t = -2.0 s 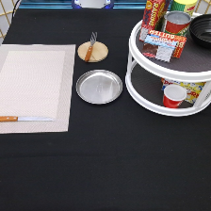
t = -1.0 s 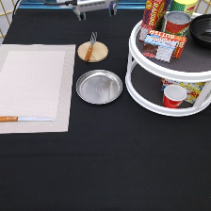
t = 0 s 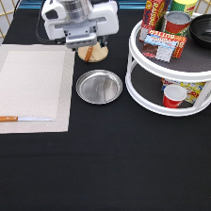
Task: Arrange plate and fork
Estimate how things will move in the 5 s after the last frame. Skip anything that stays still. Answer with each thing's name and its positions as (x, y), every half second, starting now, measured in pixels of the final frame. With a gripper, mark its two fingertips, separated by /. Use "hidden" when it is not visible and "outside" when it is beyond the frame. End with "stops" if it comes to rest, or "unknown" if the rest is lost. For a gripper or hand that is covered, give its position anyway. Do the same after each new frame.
round metal plate: (99, 87) (99, 87) (99, 87) (99, 87) (99, 87) (93, 85) (77, 84) (60, 82) (44, 81) (32, 84) (25, 82)
gripper: (77, 51)/(101, 47) (76, 64)/(100, 62) (80, 78)/(103, 75) (84, 84)/(106, 81) (85, 86)/(106, 84) (77, 86)/(98, 85) (62, 85)/(82, 85) (44, 85)/(65, 85) (31, 85)/(51, 86) (18, 82)/(38, 83) (13, 80)/(32, 81)

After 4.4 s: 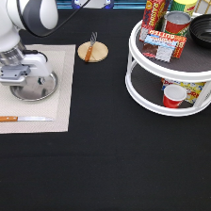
round metal plate: (34, 84) (25, 82) stops
gripper: (21, 83)/(41, 84) (13, 80)/(32, 82) (16, 78)/(37, 78) (26, 70)/(48, 69) (41, 60)/(64, 61) (60, 52)/(82, 54) (73, 46)/(94, 48) (78, 45)/(99, 47) (79, 43)/(99, 45) (79, 49)/(99, 51) (80, 50)/(99, 52)

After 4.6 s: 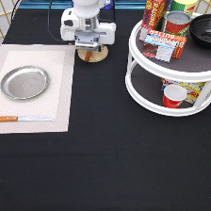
fork with wooden handle: (91, 47) (91, 47) (91, 47) (91, 47) (88, 45) (78, 36) (63, 32) (53, 33) (52, 36) (54, 38) (48, 38)
gripper: (80, 50)/(99, 51) (80, 51)/(99, 52) (80, 51)/(99, 52) (85, 51)/(93, 52) (87, 51)/(90, 51) (75, 41)/(79, 41) (57, 38)/(60, 38) (47, 37)/(50, 38) (48, 40)/(50, 41) (49, 40)/(50, 42) (44, 39)/(44, 41)

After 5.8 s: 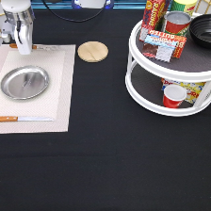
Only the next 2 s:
fork with wooden handle: (36, 47) (37, 50) (37, 52) stops
gripper: (31, 48)/(31, 50) (32, 50)/(32, 53) (33, 53)/(33, 55) (33, 51)/(33, 55) (37, 36)/(37, 47)

